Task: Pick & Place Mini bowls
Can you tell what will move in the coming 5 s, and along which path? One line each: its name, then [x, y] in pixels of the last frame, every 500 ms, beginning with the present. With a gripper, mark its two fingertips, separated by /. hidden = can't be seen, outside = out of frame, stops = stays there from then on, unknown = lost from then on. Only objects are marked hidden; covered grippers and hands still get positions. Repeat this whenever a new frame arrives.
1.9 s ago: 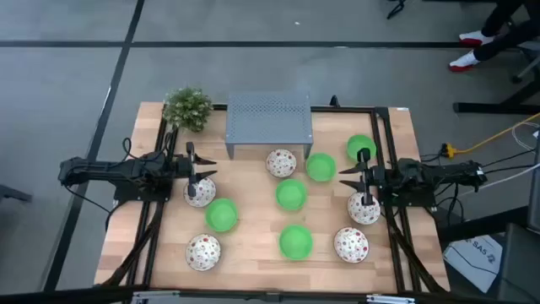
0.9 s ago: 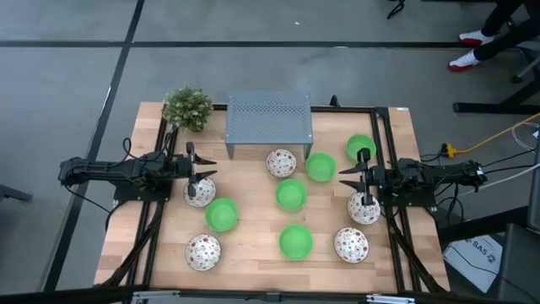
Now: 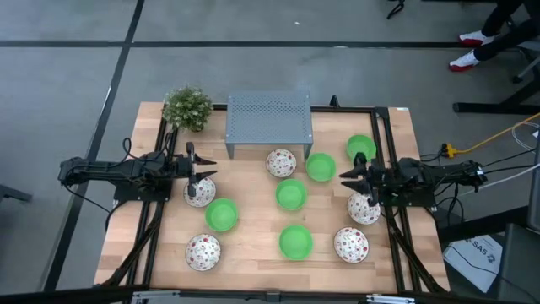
green mini bowl: [321, 167] [321, 167] [321, 167] [321, 167] [321, 167] [321, 167] [321, 167] [321, 166] [321, 169] [336, 167] [340, 132]
robot's right gripper: [339, 185]/[337, 178] [339, 181]/[337, 179] [335, 171]/[335, 165] [325, 159]/[328, 153] [316, 178]/[319, 172] [313, 181]/[315, 175] [313, 180]/[316, 174] [315, 177]/[317, 172] [316, 181]/[316, 180] [329, 178]/[330, 178] [341, 159]/[341, 159]

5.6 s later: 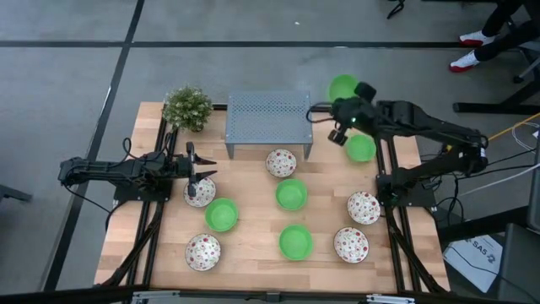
green mini bowl: [344, 89] [314, 68] [295, 78] [294, 99] [295, 101] stops
robot's right gripper: [335, 107]/[336, 106] [310, 88]/[310, 87] [296, 95]/[296, 94] [294, 112]/[294, 112] [294, 118]/[294, 117] [294, 118]/[295, 113] [293, 113]/[296, 103] [284, 116]/[289, 107] [280, 150]/[285, 142] [294, 195]/[300, 187] [316, 240]/[321, 230]

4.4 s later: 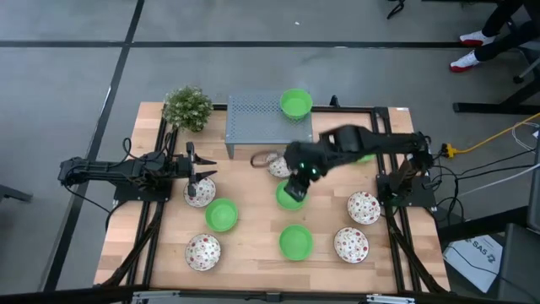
white floral mini bowl: [351, 245] [351, 245] [351, 245] [351, 245] [351, 245] [350, 244] [348, 246] [341, 253] [338, 256] [327, 251] [308, 241]
robot's right gripper: [290, 186]/[296, 177] [311, 232]/[316, 222] [335, 260]/[341, 250] [336, 263]/[342, 254] [336, 261]/[342, 252] [334, 260]/[340, 252] [336, 260]/[337, 258] [332, 267]/[332, 266] [329, 272]/[330, 271] [321, 267]/[321, 267] [304, 257]/[304, 257]

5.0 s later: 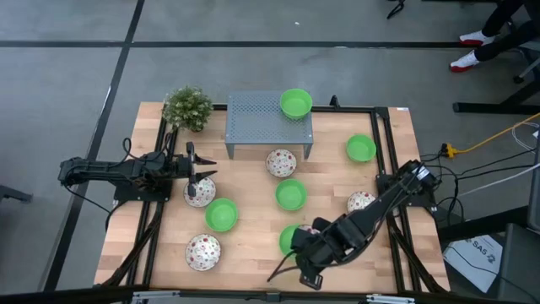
white floral mini bowl: [308, 241] [288, 222] [269, 189] [259, 158] [261, 130] [263, 107] [256, 106] [257, 109] [257, 111] stops
robot's right gripper: [304, 257]/[304, 257] [285, 237]/[285, 236] [268, 205]/[268, 204] [258, 170]/[258, 170] [256, 146]/[256, 145] [258, 120]/[258, 120] [252, 121]/[252, 120] [255, 124]/[255, 123] stops

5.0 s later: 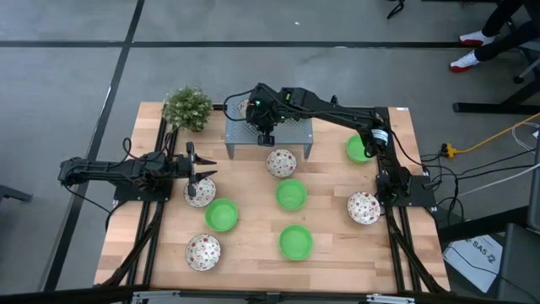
robot's right gripper: [256, 124]/[256, 122] [255, 127]/[256, 122] [251, 126]/[251, 113] [252, 141]/[253, 131] [275, 169]/[276, 162] [284, 188]/[284, 182] [288, 192]/[288, 186] [303, 198]/[304, 193] [298, 206]/[297, 201] [298, 212]/[297, 207] [302, 209]/[301, 204]

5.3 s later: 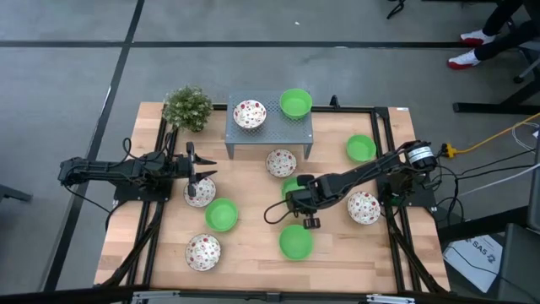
green mini bowl: [296, 192] [300, 192] [300, 189] [288, 165] [283, 128] [287, 99] [290, 100] [292, 101] stops
robot's right gripper: [301, 206]/[301, 205] [302, 208]/[302, 207] [301, 202]/[301, 202] [289, 183]/[289, 183] [279, 140]/[279, 140] [288, 103]/[288, 103] [293, 95]/[293, 94] [289, 107]/[289, 106] [292, 109]/[293, 108] stops

